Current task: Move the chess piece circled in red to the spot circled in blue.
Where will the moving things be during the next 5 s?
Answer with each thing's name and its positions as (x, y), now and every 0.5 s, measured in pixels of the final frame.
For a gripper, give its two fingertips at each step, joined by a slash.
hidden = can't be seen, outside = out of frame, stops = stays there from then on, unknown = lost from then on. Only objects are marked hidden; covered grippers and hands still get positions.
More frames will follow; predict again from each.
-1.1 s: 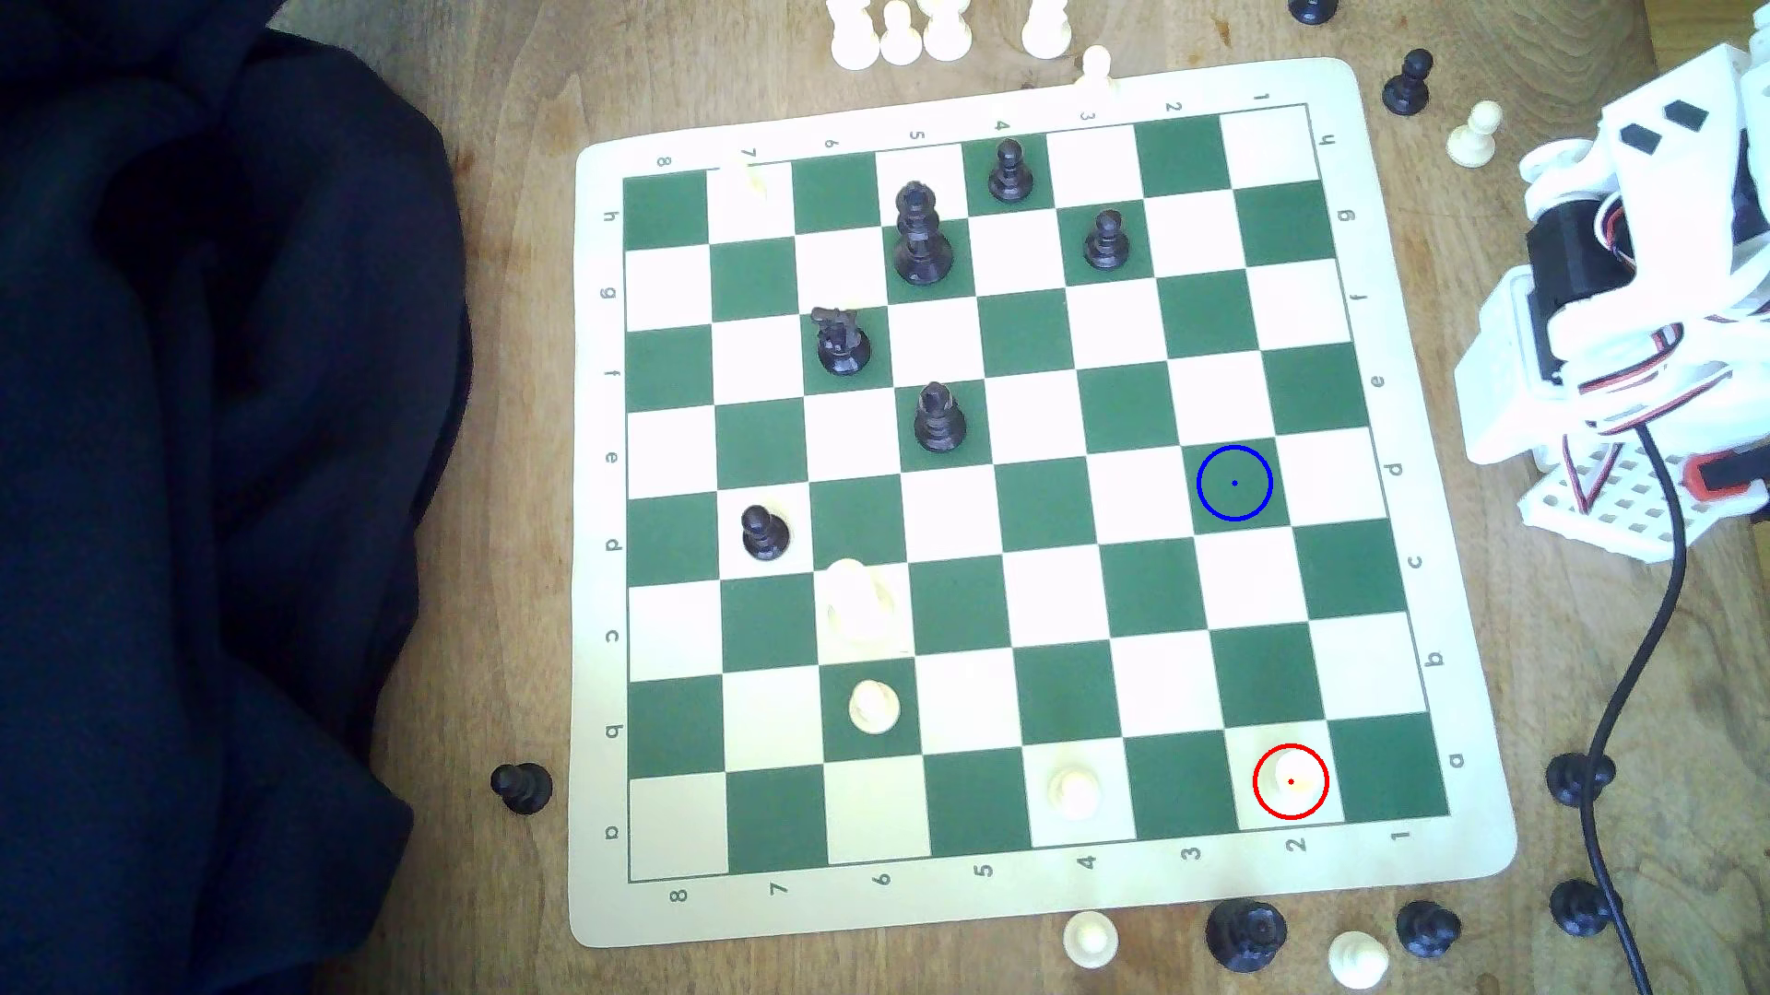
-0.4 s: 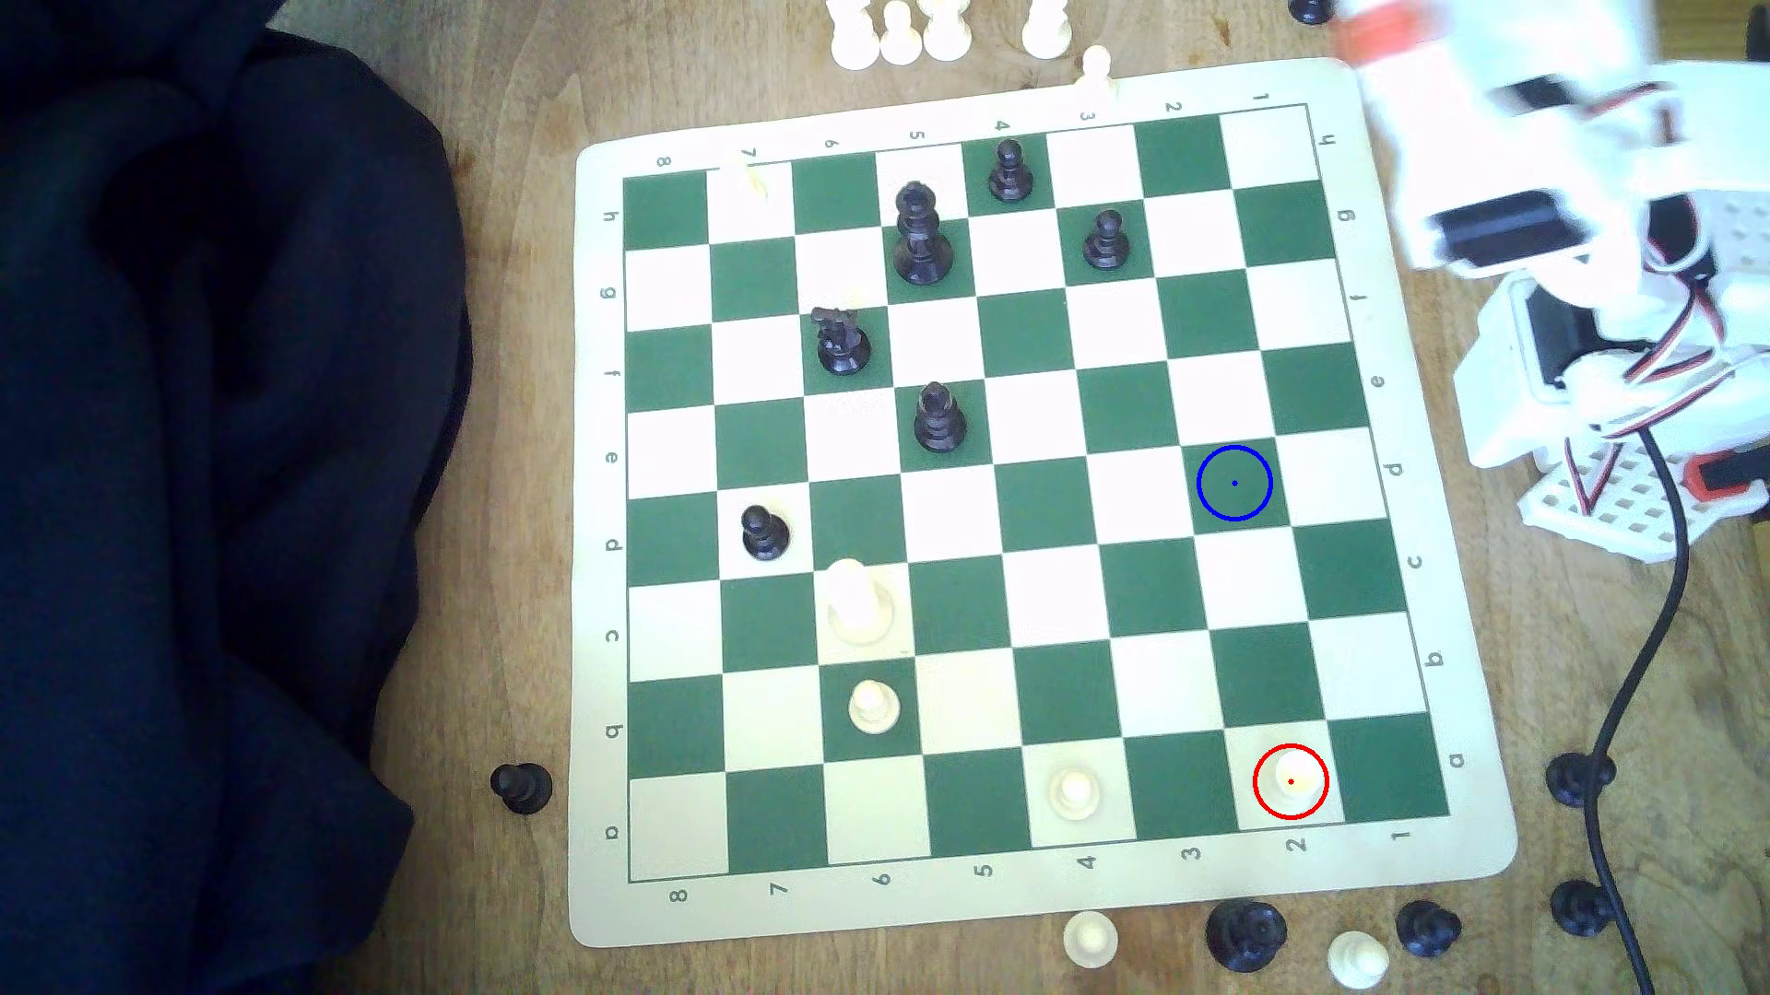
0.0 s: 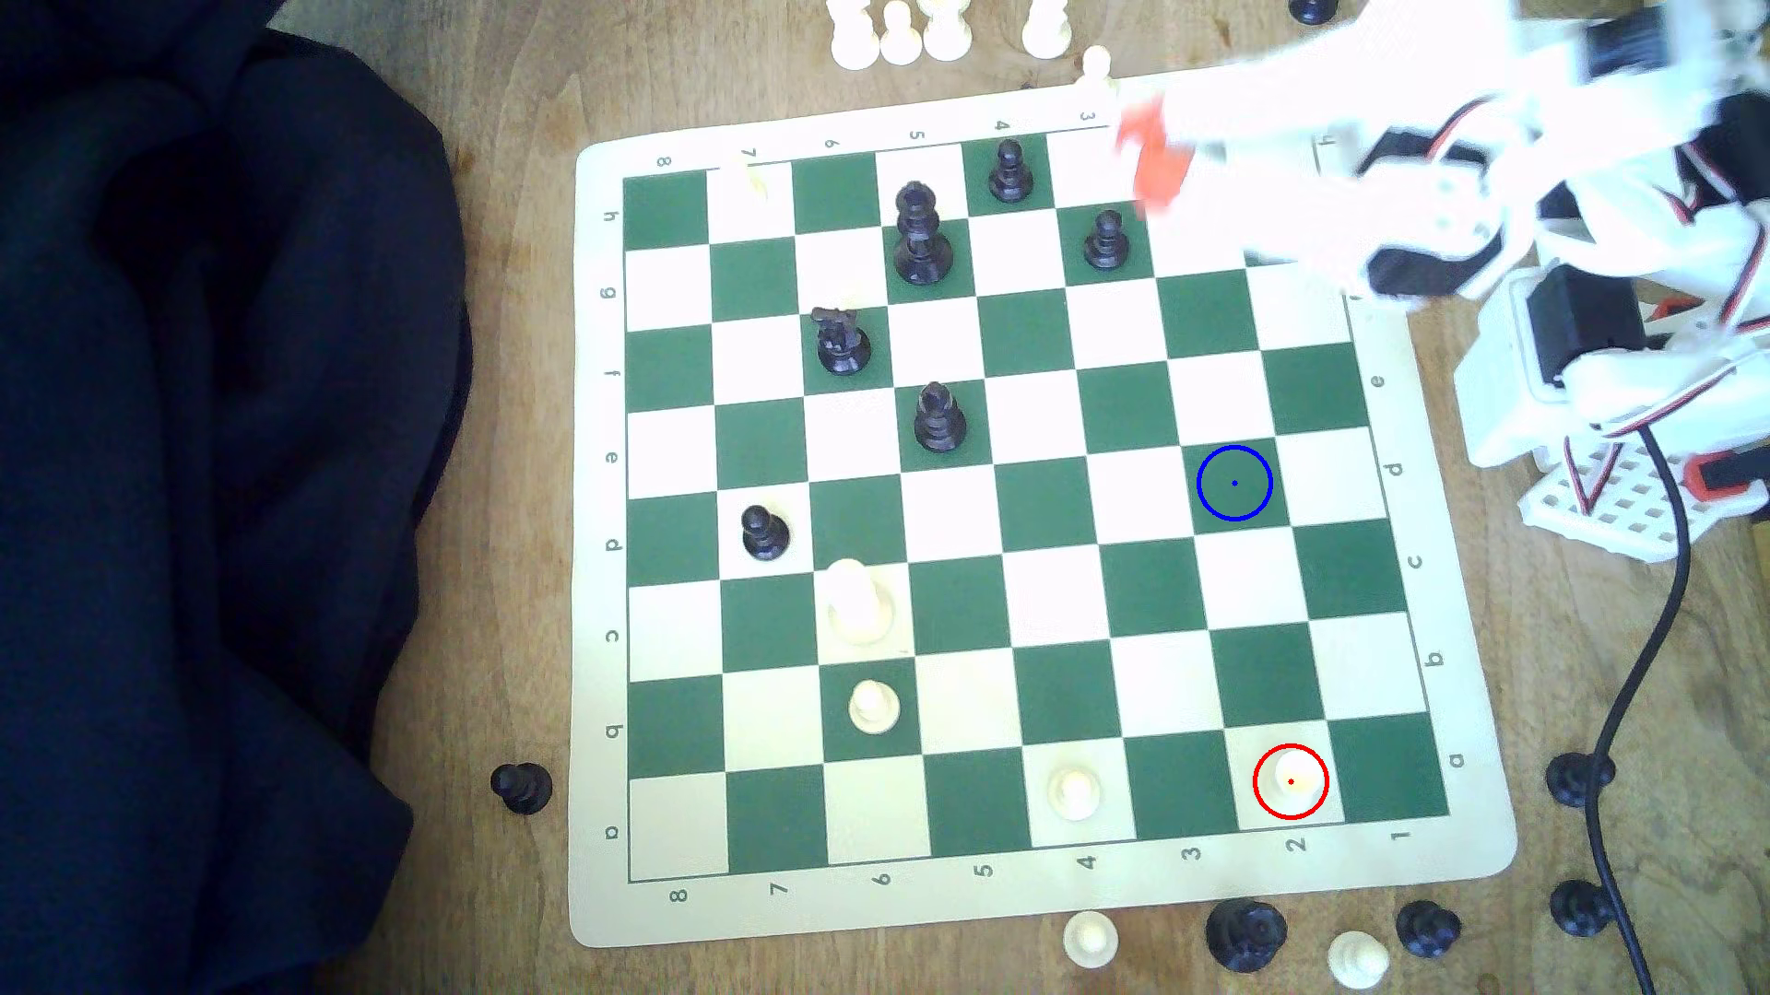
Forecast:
white pawn: (1294, 782) (1294, 782) (1294, 782) (1294, 782) hidden hidden hidden hidden (1271, 580) (1247, 495) (1236, 478)
gripper: (1100, 238)/(1100, 237) (1274, 576)/(1235, 525) (1337, 704)/(1280, 657) (1321, 762)/(1264, 720) (1295, 788)/(1244, 748) (1300, 792)/(1266, 765) (1301, 802)/(1280, 786) (1288, 696)/(1268, 676) (1283, 573)/(1269, 552) (1253, 499)/(1244, 477) (1238, 495)/(1230, 474)

